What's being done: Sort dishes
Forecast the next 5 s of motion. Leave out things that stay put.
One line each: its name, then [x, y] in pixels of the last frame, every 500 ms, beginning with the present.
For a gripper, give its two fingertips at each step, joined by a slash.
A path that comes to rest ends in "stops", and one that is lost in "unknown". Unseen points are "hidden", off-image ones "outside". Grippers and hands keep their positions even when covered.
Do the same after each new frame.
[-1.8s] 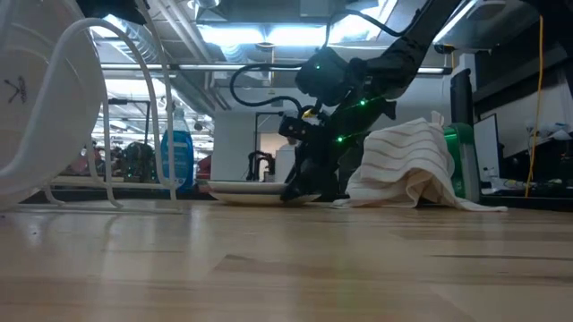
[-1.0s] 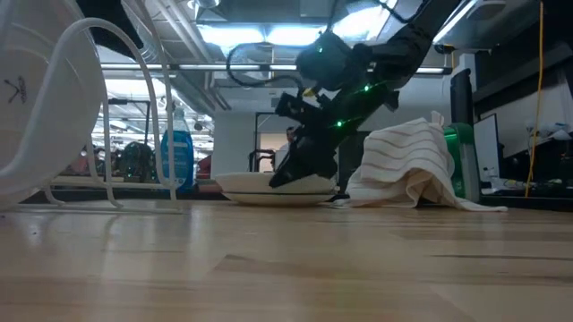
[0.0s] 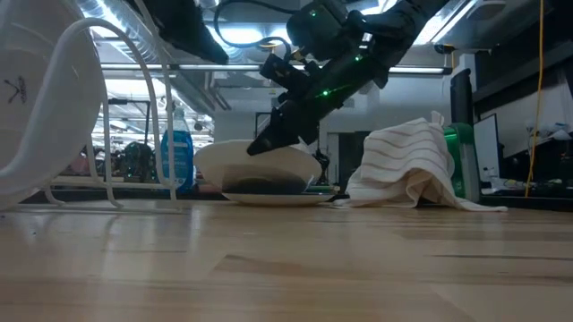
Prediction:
white plate: [257, 167] [257, 167] [257, 167] [257, 167] [257, 166] [259, 166] [260, 164] [257, 163] [259, 160] [264, 156] [264, 151]
white plate with dark rim: [277, 199] [277, 199] [277, 199] [277, 199] [277, 199] [277, 199] [275, 199] [270, 199] [266, 198] stops
robot's left gripper: [227, 67]/[227, 65] [238, 120]/[237, 118] [225, 138]/[221, 137] [231, 156]/[226, 158] [229, 167]/[228, 167] [230, 167]/[230, 167] [237, 163]/[237, 163] [243, 160]/[243, 160] [255, 150]/[255, 150] [256, 147]/[256, 147] [258, 143]/[258, 143]
robot's right gripper: [248, 152]/[249, 151] [249, 152]/[249, 151] [248, 151]/[248, 150] [246, 150]/[247, 150] [243, 144]/[243, 143] [249, 149]/[249, 148] [257, 147]/[263, 145] [278, 114]/[289, 121] [301, 104]/[314, 117] [326, 126]/[340, 135] [319, 122]/[333, 132]

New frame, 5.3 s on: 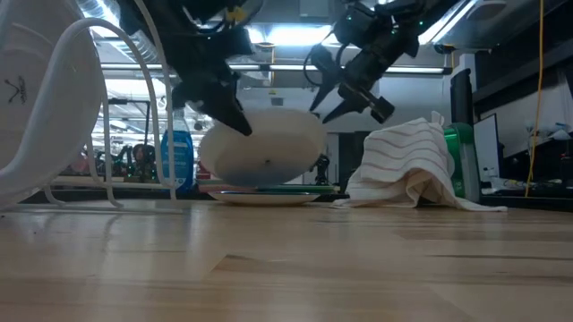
white plate: [262, 148] [242, 91] [213, 38] [219, 74] [225, 110] [230, 126] [238, 110] [248, 94] [247, 87] [245, 80] [243, 73]
robot's left gripper: [251, 135]/[251, 135] [230, 72]/[230, 72] outside [191, 14]/[191, 14] [209, 81]/[209, 81] [214, 111]/[214, 111] [221, 95]/[221, 95] [232, 76]/[232, 76] [233, 70]/[233, 70] [233, 69]/[230, 72] [210, 4]/outside
robot's right gripper: [310, 112]/[322, 123] [307, 99]/[315, 111] [308, 96]/[315, 108] [304, 88]/[312, 101] [293, 82]/[301, 96] [302, 99]/[315, 111] [300, 100]/[313, 111] [296, 98]/[309, 110] [289, 93]/[293, 98] [283, 85]/[286, 91] [282, 84]/[285, 89]

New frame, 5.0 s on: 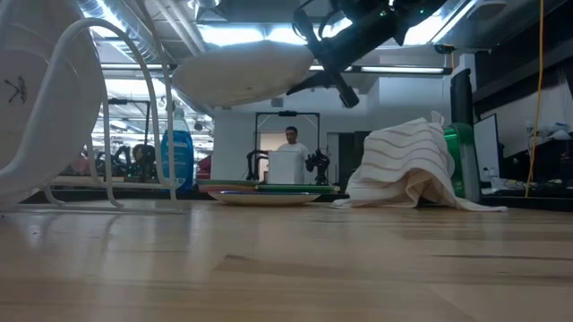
white plate: [243, 73] [242, 69] [231, 41] hidden hidden [204, 4] [195, 2] [196, 1] [198, 3] [199, 6] [201, 8]
robot's left gripper: [210, 4]/outside outside outside outside outside outside outside outside outside outside outside
robot's right gripper: [282, 84]/[285, 89] [280, 81]/[283, 86] [271, 66]/[274, 72] [262, 10]/[266, 17] outside/[274, 2] [260, 18]/[264, 24] [252, 16]/[255, 22] [250, 13]/[253, 20] [250, 14]/[255, 23] [256, 23]/[262, 32] [252, 17]/[258, 26]

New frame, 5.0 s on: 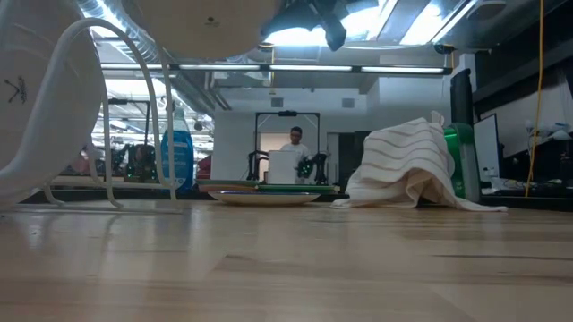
white plate: [201, 8] [203, 11] [205, 14] [191, 14] [171, 14] [152, 17] [133, 21] [117, 37] [104, 50] [96, 58] [88, 64]
robot's left gripper: outside outside outside outside outside outside outside outside [126, 2]/[126, 2] [123, 10]/[123, 10] [122, 11]/[122, 11]
robot's right gripper: [252, 17]/[258, 26] [251, 12]/[259, 25] [247, 3]/[261, 26] [255, 12]/[267, 35] [263, 1]/[273, 25] [266, 6]/[275, 28] [269, 18]/[272, 32] [265, 42]/[260, 51] [217, 55]/[211, 54] [179, 64]/[173, 63] [146, 72]/[142, 75]

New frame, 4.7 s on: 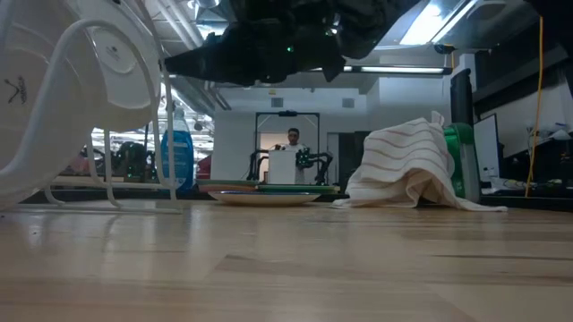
white plate: [93, 61] [85, 67] [76, 74] [64, 84] [52, 95] [42, 103] [43, 106] [45, 106] [48, 106] stops
white wire dish rack: [79, 116] [79, 116] [79, 116] [82, 117] [84, 117] [86, 117] [88, 117] [90, 117] stops
white plate with black logo: [20, 94] [20, 94] [21, 94] [24, 95] [26, 97] [29, 98] [31, 99] [33, 99] [36, 99] stops
robot's left gripper: [123, 11]/[123, 11] [120, 11]/[120, 11] [108, 20]/[108, 19] [73, 32]/[73, 32] [58, 36]/[58, 35] [40, 41]/[42, 40] [34, 47]/[41, 44] [33, 38]/[51, 25] [11, 12]/outside [29, 5]/outside [94, 17]/[100, 1]
robot's right gripper: [167, 65]/[162, 65] [146, 79]/[145, 83] [150, 98]/[151, 98] [153, 103]/[153, 103] [153, 104]/[154, 104] [154, 104]/[154, 105] [154, 105]/[154, 105] [161, 120]/[162, 121] [174, 142]/[175, 145] [194, 150]/[194, 153] [243, 147]/[244, 145]

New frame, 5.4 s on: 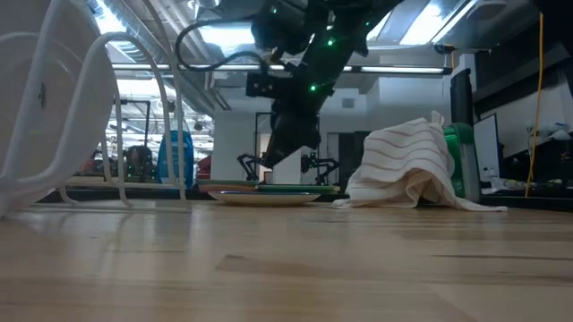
white plate with dark rim: [264, 198] [264, 198] [264, 198] [264, 198] [264, 197] [268, 197] [265, 198] [252, 193] [238, 183] [227, 179] [231, 196]
robot's left gripper: [97, 18]/[99, 1] [97, 19]/[97, 3] [94, 28]/[94, 13] [94, 30]/[94, 15] [92, 53]/[92, 40] [91, 56]/[92, 44] [91, 56]/[91, 44] [91, 56]/[91, 44] [107, 40]/[105, 28] [114, 35]/[111, 24] [113, 35]/[111, 24]
robot's right gripper: [268, 166]/[268, 161] [271, 174]/[272, 169] [276, 197]/[278, 187] [275, 206]/[276, 192] [278, 206]/[280, 197] [274, 202]/[274, 200] [264, 202]/[264, 201] [252, 201]/[252, 200] [225, 149]/[225, 149] [224, 150]/[224, 150] [221, 185]/[221, 185]

